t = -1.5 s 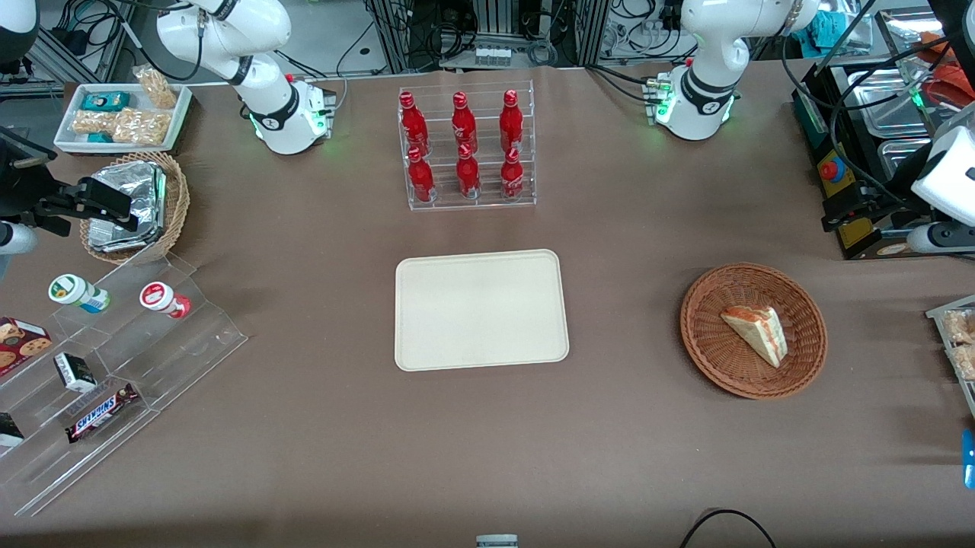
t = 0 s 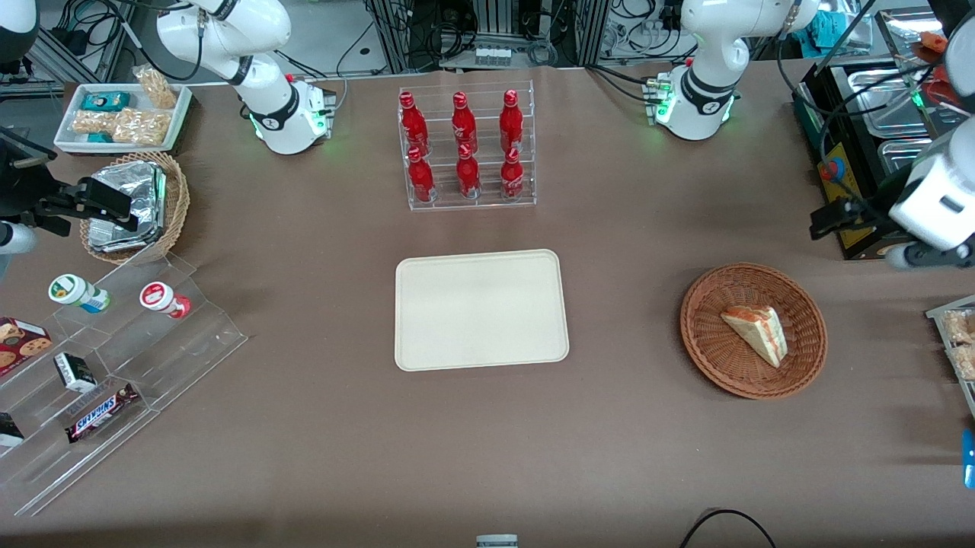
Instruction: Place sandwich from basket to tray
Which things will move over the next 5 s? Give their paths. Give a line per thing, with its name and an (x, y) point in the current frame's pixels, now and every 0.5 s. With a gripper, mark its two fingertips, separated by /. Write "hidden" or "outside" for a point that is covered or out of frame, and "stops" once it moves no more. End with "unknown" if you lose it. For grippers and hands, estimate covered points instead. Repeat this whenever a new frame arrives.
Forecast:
triangular sandwich: (757, 332) (757, 332) (757, 332) (757, 332) (744, 331) (684, 327) (624, 323) (567, 319) (510, 313) (478, 311) (478, 311)
gripper: (815, 234)/(875, 230) (780, 294)/(832, 290) (768, 327)/(812, 316) (762, 339)/(784, 306) (752, 340)/(765, 314) (748, 312)/(755, 306) (636, 304)/(643, 303) (520, 302)/(526, 300) (479, 299)/(485, 298) (477, 299)/(486, 297) (453, 288)/(491, 279)

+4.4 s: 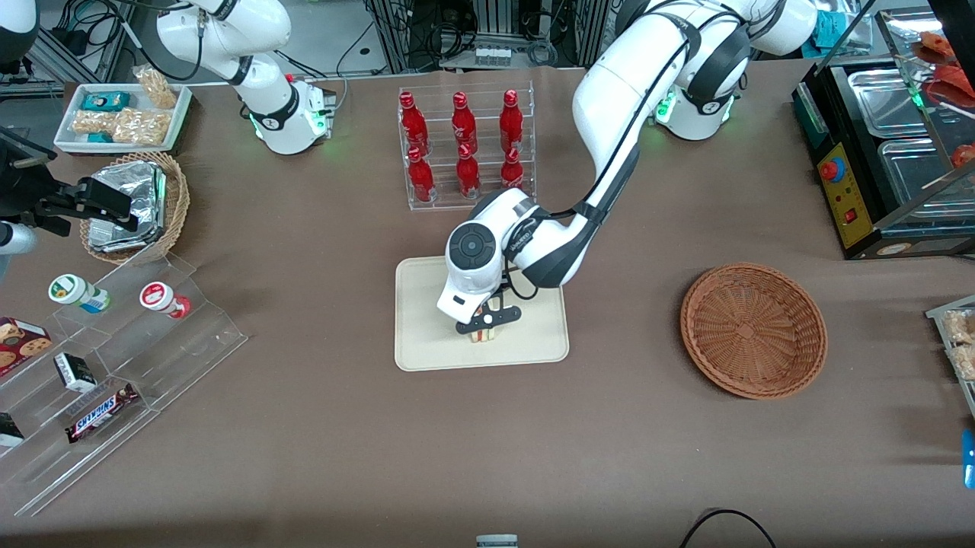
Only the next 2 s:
gripper: (478, 299)/(486, 297) (453, 293)/(486, 285) (507, 286)/(552, 270) (604, 283)/(653, 271) (692, 244)/(746, 240)

